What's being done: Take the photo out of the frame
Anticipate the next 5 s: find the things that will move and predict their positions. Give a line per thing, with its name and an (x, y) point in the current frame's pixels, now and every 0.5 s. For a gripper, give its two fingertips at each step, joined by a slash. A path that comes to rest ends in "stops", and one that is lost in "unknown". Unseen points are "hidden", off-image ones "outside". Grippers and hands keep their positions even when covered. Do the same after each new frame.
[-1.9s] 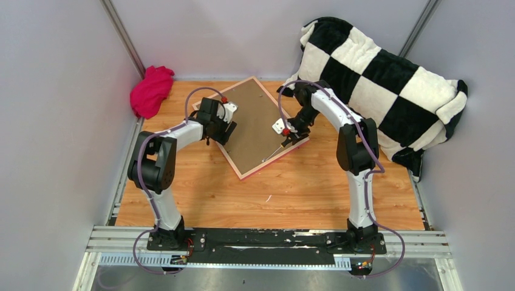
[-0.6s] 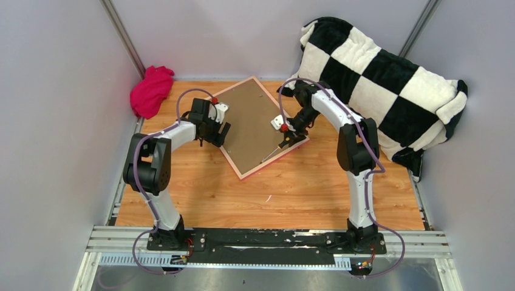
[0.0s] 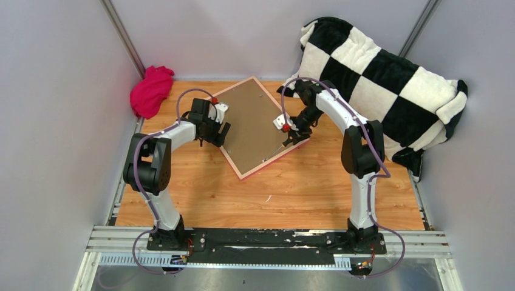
wooden picture frame: (249, 125) (249, 125) (249, 125) (249, 125) (249, 125) (249, 125) (249, 125) (249, 125) (249, 132) (249, 143) (249, 156)
black and yellow screwdriver: (282, 145) (283, 145) (283, 145) (282, 144) (285, 138) (294, 126) (312, 126) (323, 136) (324, 140) stops
robot's left gripper: (208, 134)/(223, 142) (208, 134)/(223, 142) (209, 134)/(223, 142) (209, 134)/(223, 142) (207, 133)/(222, 141) (201, 125)/(218, 133) (245, 134)/(255, 153) (253, 158)/(260, 176) (256, 167)/(259, 179) (251, 185)/(251, 197) (243, 205)/(239, 221)
robot's right gripper: (293, 145)/(290, 140) (294, 143)/(290, 138) (293, 143)/(290, 138) (292, 143)/(289, 138) (290, 142)/(288, 137) (299, 125)/(300, 119) (320, 133)/(324, 128) (333, 147)/(338, 141) (331, 151)/(336, 145) stops

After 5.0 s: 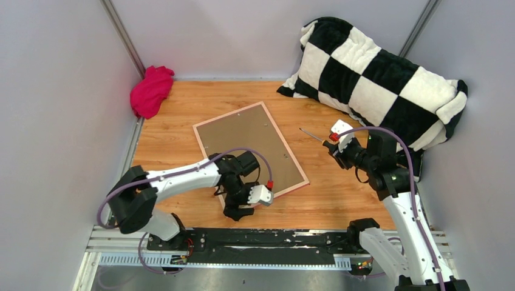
wooden picture frame: (249, 158) (249, 158) (249, 158) (249, 158) (249, 158) (251, 158) (255, 158) (257, 159) stops
black and yellow screwdriver: (323, 142) (320, 146) (319, 147) (317, 148) (310, 150) (307, 152) (305, 152) (298, 144) (286, 124) (285, 117) (287, 114)
robot's left gripper: (243, 203)/(238, 220) (214, 131)/(228, 147) (184, 140)/(203, 140) (185, 136)/(202, 134) (190, 133)/(205, 132) (197, 132)/(209, 132) (205, 132)/(216, 132) (212, 128)/(215, 128) (217, 124)/(220, 124) stops
robot's right gripper: (330, 151)/(334, 146) (327, 154)/(331, 148) (326, 156)/(330, 150) (324, 155)/(328, 150) (315, 160)/(319, 154) (314, 161)/(318, 154) (315, 160)/(318, 154) (306, 156)/(309, 150) (292, 129)/(293, 123) (291, 121)/(293, 116) (294, 119)/(296, 114)

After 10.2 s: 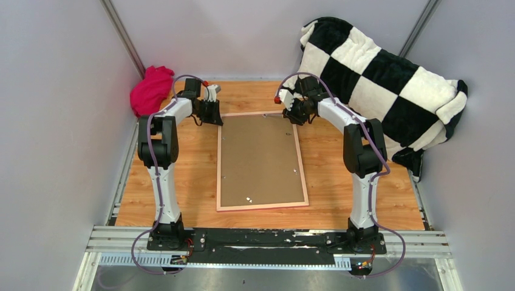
black and yellow screwdriver: (284, 116) (284, 116) (283, 116) (282, 116) (278, 119) (276, 118) (278, 112) (275, 116) (264, 137) (256, 140) (242, 136)
robot's right gripper: (291, 122)/(293, 117) (291, 122)/(293, 117) (291, 123)/(293, 118) (290, 123)/(292, 118) (288, 124)/(290, 119) (286, 127)/(287, 122) (285, 123)/(287, 118) (276, 123)/(281, 119) (264, 149)/(268, 146) (257, 146)/(263, 144) (243, 146)/(248, 144)

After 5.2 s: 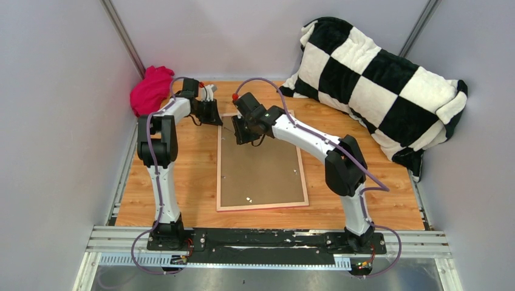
black and yellow screwdriver: (237, 134) (236, 142) (236, 145) (235, 147) (234, 148) (234, 148) (234, 148) (234, 148) (234, 149) (234, 144) (234, 141)
robot's right gripper: (238, 143)/(244, 141) (237, 151)/(243, 150) (236, 155)/(242, 154) (236, 159)/(242, 157) (235, 158)/(241, 156) (236, 159)/(242, 157) (236, 159)/(241, 157) (236, 160)/(242, 158) (236, 161)/(242, 159) (236, 156)/(241, 154) (235, 149)/(241, 147)

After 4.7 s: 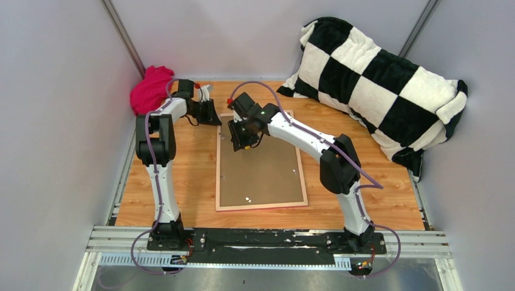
robot's right gripper: (235, 150)/(241, 148) (236, 151)/(241, 149) (237, 154)/(242, 152) (237, 155)/(243, 153) (237, 155)/(242, 153) (237, 156)/(242, 154) (236, 157)/(242, 155) (236, 159)/(242, 157) stops

